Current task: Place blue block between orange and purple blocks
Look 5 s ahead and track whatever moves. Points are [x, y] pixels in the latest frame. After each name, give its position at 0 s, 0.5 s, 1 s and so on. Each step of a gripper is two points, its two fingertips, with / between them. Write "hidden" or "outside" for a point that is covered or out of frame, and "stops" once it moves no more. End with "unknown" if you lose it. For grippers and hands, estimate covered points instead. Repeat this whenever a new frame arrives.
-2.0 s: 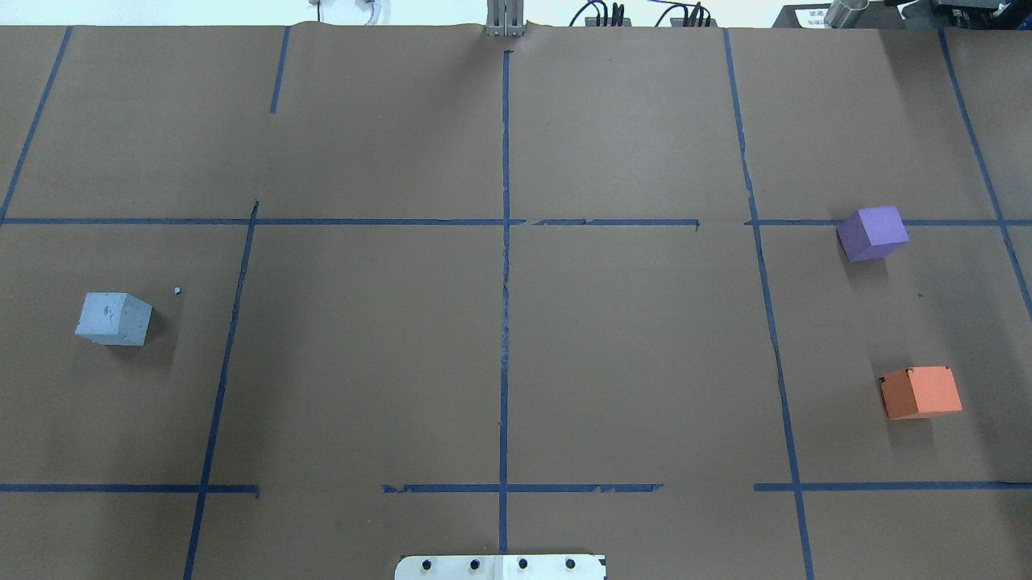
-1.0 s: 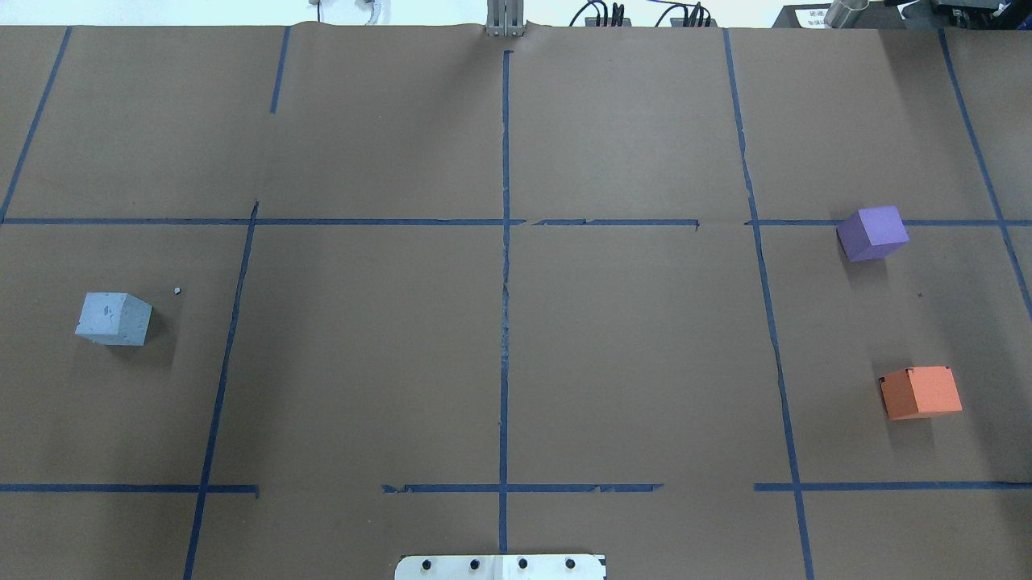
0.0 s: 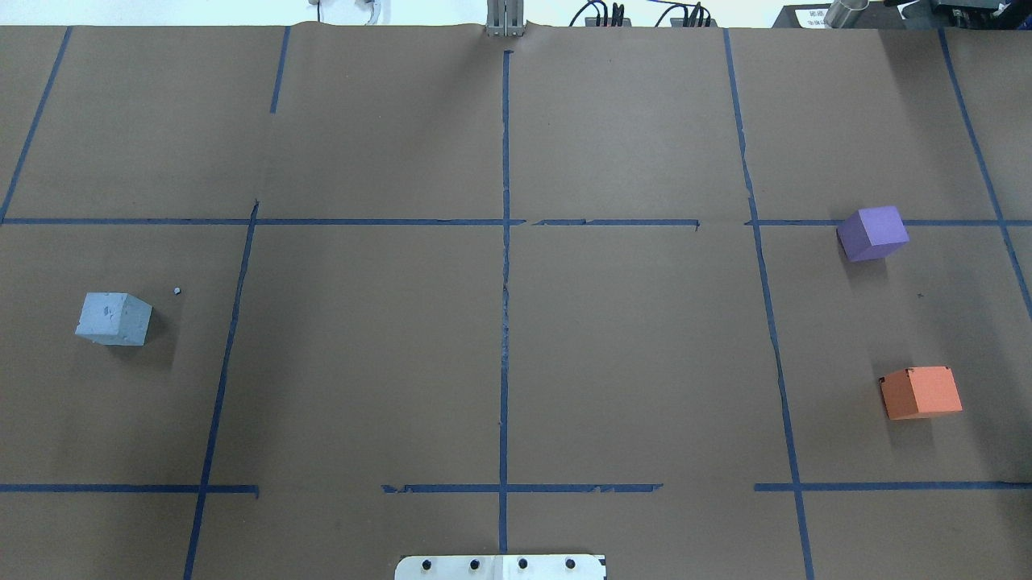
light blue block: [114, 319] [114, 319] [114, 319] [114, 319] [137, 313] [240, 277] [418, 296] [497, 310] [506, 316] stops
robot's left gripper: outside outside/[14, 291] [37, 293]/[98, 299] [71, 310]/[130, 315] [103, 320]/[152, 325] [212, 279]/[244, 281] [405, 295]/[439, 298] [487, 313]/[518, 316] [486, 316]/[530, 320] [466, 286]/[531, 288] [349, 257]/[419, 250]
robot's right gripper: outside outside outside outside outside outside outside outside outside [973, 257]/[1030, 257] [761, 226]/[820, 237]

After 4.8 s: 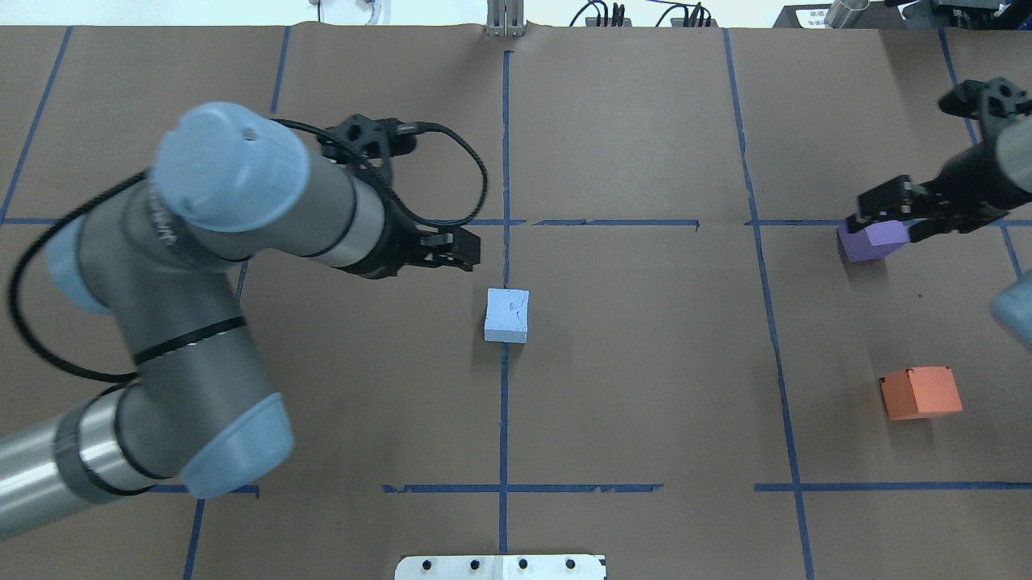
light blue block: [506, 316] [506, 316] [506, 316] [506, 316] [506, 316] [566, 311] [688, 310] [846, 316] [897, 326] stops
robot's left gripper: [403, 267]/[472, 263] [255, 253]/[325, 247] [153, 258]/[223, 263] [148, 259]/[218, 264] [149, 259]/[220, 264] [149, 259]/[220, 264] [149, 260]/[219, 264] [150, 259]/[220, 263] [150, 259]/[220, 263] [149, 260]/[219, 264] [140, 259]/[211, 263]
robot's right gripper: [850, 229]/[907, 237] [619, 236]/[678, 251] [504, 257]/[564, 274] [482, 293]/[542, 302] [476, 308]/[531, 312] [512, 307]/[545, 308] [670, 301]/[702, 298] [835, 310]/[866, 305] [877, 321]/[908, 317] [879, 320]/[915, 316] [893, 273]/[955, 268]

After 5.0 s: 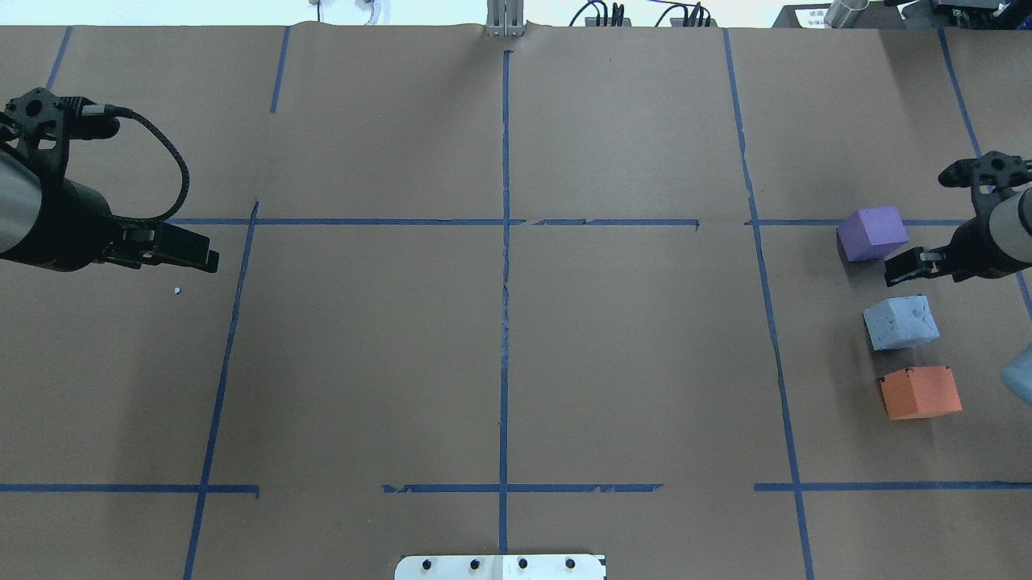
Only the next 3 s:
robot's left gripper: [142, 259]/[212, 262] [75, 236]/[144, 252] outside outside outside outside outside
robot's right gripper: [889, 280]/[951, 275] [988, 209]/outside outside outside outside stops

